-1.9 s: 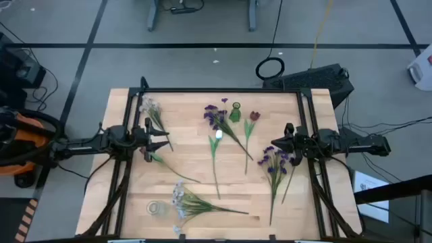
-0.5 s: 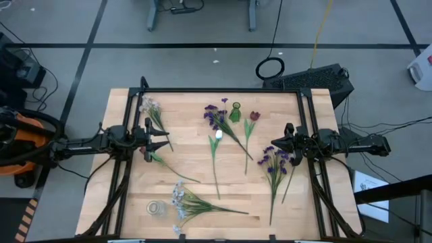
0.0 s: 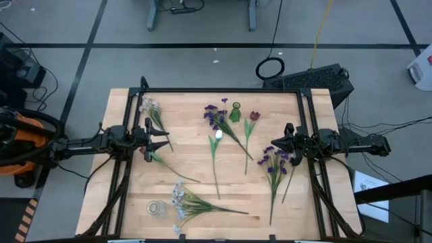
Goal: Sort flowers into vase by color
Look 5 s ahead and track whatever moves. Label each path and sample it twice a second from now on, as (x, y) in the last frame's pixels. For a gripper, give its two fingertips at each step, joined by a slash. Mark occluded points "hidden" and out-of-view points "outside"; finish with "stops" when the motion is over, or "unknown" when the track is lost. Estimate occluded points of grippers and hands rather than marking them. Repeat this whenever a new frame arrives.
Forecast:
white flower bunch: (155, 117) (155, 117) (155, 117) (155, 117) (155, 117) (155, 117) (155, 117) (155, 118) (156, 119) (162, 117) (183, 110)
robot's left gripper: (169, 135)/(170, 142) (169, 135)/(170, 142) (169, 135)/(169, 143) (165, 122)/(166, 127) (167, 105)/(173, 107) (166, 110)/(173, 109) (158, 113)/(165, 113) (155, 122)/(161, 121) (156, 126)/(162, 125) (162, 125)/(163, 125) (187, 114)/(187, 114)

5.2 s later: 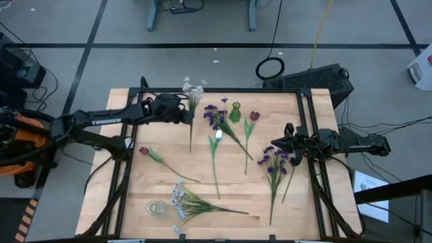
white flower bunch: (192, 106) (201, 117) (173, 147) (152, 171) (147, 186) (153, 194) (155, 198) (158, 203) (159, 206) (160, 207) (163, 208)
robot's left gripper: (193, 116)/(194, 116) (204, 134)/(204, 134) (174, 165)/(174, 166) (152, 187)/(152, 187) (151, 195)/(151, 196) (152, 201)/(152, 201) (154, 204)/(154, 206) (156, 209)/(156, 212) (156, 211)/(155, 215) stops

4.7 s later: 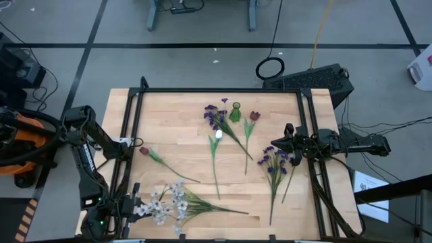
robot's left gripper: (156, 211)/(156, 215) (155, 210)/(153, 221) (151, 190)/(149, 199) (167, 166)/(167, 166) (182, 146)/(182, 146) (187, 143)/(187, 143) (187, 145)/(187, 145) (179, 151)/(179, 151) (182, 154)/(182, 154) (184, 155)/(184, 155) (187, 154)/(187, 154)
robot's right gripper: (271, 143)/(271, 143) (271, 143)/(271, 143) (271, 143)/(271, 143) (271, 143)/(271, 143) (271, 143)/(271, 143) (274, 132)/(274, 132) (268, 120)/(268, 120) (270, 146)/(270, 146) (274, 173)/(277, 173) (265, 185)/(277, 186) (269, 184)/(280, 184)

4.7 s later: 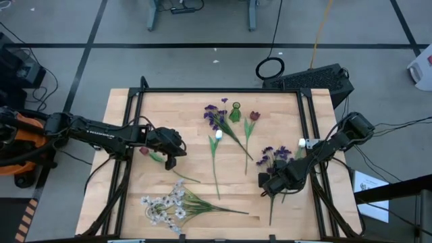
purple flower bunch: (274, 175) (272, 172) (269, 170) (260, 132) (257, 85) (250, 67) (247, 64) (241, 70) (234, 77) (232, 81) (232, 81)
robot's left gripper: (186, 154)/(186, 154) (187, 154)/(187, 154) (185, 153)/(185, 153) (185, 140)/(185, 140) (185, 133)/(185, 133) stops
robot's right gripper: (267, 185)/(281, 186) (270, 182)/(277, 182) (272, 183)/(272, 183) (258, 145)/(258, 145) (261, 98)/(261, 98) (244, 81)/(244, 81) (242, 80)/(242, 80) (237, 83)/(237, 83) (233, 93)/(233, 93) (235, 97)/(235, 93) (247, 91)/(249, 87)

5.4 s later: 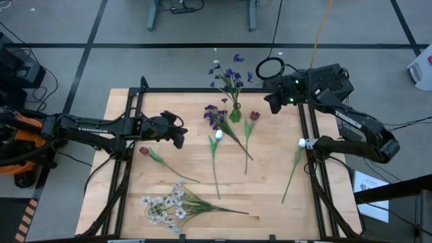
red tulip: (164, 163) (164, 163) (164, 163) (164, 163) (164, 163) (164, 163) (164, 163) (164, 163) (165, 163) (171, 131) (178, 99)
robot's left gripper: (187, 130)/(187, 130) (183, 126)/(186, 128) (183, 125)/(188, 125) (198, 116)/(203, 115) (179, 138)/(186, 136) (175, 161)/(181, 158) (167, 169)/(174, 165) (169, 171)/(175, 168) (173, 170)/(177, 168) (178, 149)/(178, 149) (178, 113)/(178, 113)
robot's right gripper: (263, 98)/(264, 97) (265, 109)/(265, 109) (268, 117)/(268, 117) (270, 120)/(270, 120) (271, 122)/(271, 122) (273, 124)/(273, 124) (273, 124)/(273, 124) (273, 124)/(273, 124) (273, 124)/(273, 124) (272, 123)/(272, 123) (269, 122)/(269, 122)

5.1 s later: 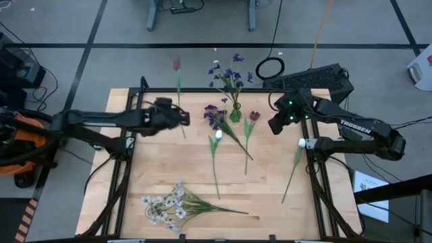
red tulip: (179, 92) (208, 92) (223, 94) (227, 98) (229, 101) (230, 103) (231, 105) (233, 103) (240, 93) (250, 82) (242, 84)
robot's left gripper: (180, 107)/(180, 107) (204, 109)/(204, 110) (223, 116)/(223, 116) (223, 120)/(223, 120) (222, 124)/(222, 124) (223, 128)/(223, 128) (224, 129)/(224, 130) (223, 125)/(224, 128) (209, 112)/(211, 116) (188, 109)/(190, 114) (187, 111)/(190, 115)
robot's right gripper: (267, 122)/(267, 122) (247, 116)/(247, 116) (238, 113)/(237, 112) (229, 116)/(229, 110) (226, 115)/(225, 109) (226, 114)/(226, 109) (225, 114)/(225, 114) (227, 109)/(227, 109) (237, 96)/(237, 95) (247, 81)/(247, 81) (237, 88)/(237, 88)

